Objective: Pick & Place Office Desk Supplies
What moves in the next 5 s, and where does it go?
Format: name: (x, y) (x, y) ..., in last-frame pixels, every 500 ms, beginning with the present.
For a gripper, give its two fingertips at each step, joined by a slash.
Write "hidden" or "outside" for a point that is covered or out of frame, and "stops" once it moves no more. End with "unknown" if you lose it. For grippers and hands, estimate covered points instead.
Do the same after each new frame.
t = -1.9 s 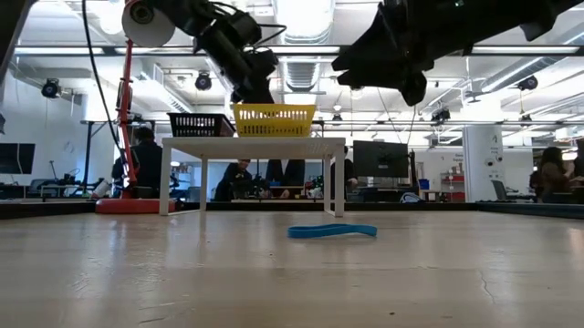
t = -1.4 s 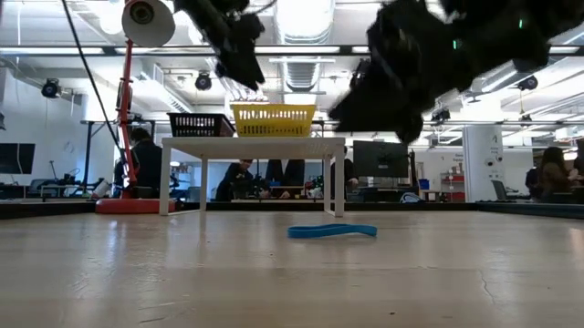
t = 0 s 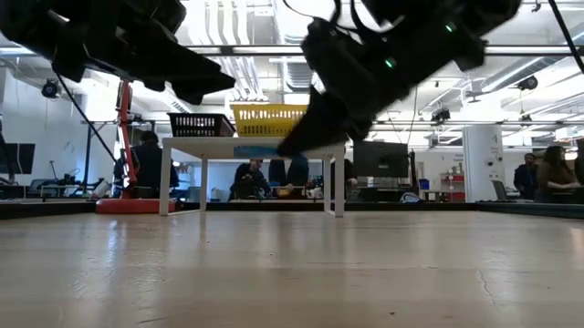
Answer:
blue rubber band: (268, 153) (255, 117) (254, 114) (262, 60) hidden hidden hidden hidden hidden hidden hidden
robot's left gripper: (233, 85)/(218, 73) (249, 123)/(240, 118) (242, 124)/(241, 123) (260, 76)/(260, 76) (274, 107)/(275, 107) (255, 95)/(260, 93) (247, 63)/(250, 57) (237, 62)/(239, 53) (237, 62)/(238, 54) (236, 63)/(238, 55) (172, 18)/(165, 4)
robot's right gripper: (282, 157)/(282, 157) (255, 118)/(256, 118) (252, 113)/(253, 113) (304, 166)/(314, 168) (313, 153)/(324, 155) (348, 136)/(353, 138) (451, 69)/(449, 72) (496, 59)/(495, 60) (546, 46)/(543, 48) (546, 51)/(543, 53) (545, 53)/(543, 55)

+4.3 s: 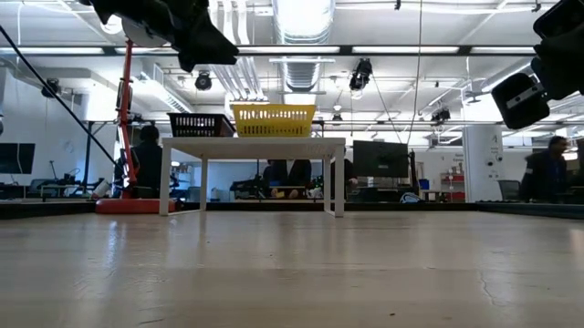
robot's left gripper: (236, 63)/(238, 55) (209, 53)/(209, 43) (145, 38)/(134, 25) (149, 82)/(137, 72) (145, 80)/(144, 80) (146, 86)/(145, 86) stops
robot's right gripper: (546, 48)/(543, 50) (545, 53)/(543, 55) (545, 54)/(543, 56) (546, 53)/(543, 55) (546, 53)/(543, 55) (546, 53)/(543, 55) (535, 63)/(532, 65) (496, 104)/(496, 104) (479, 74)/(479, 74) stops

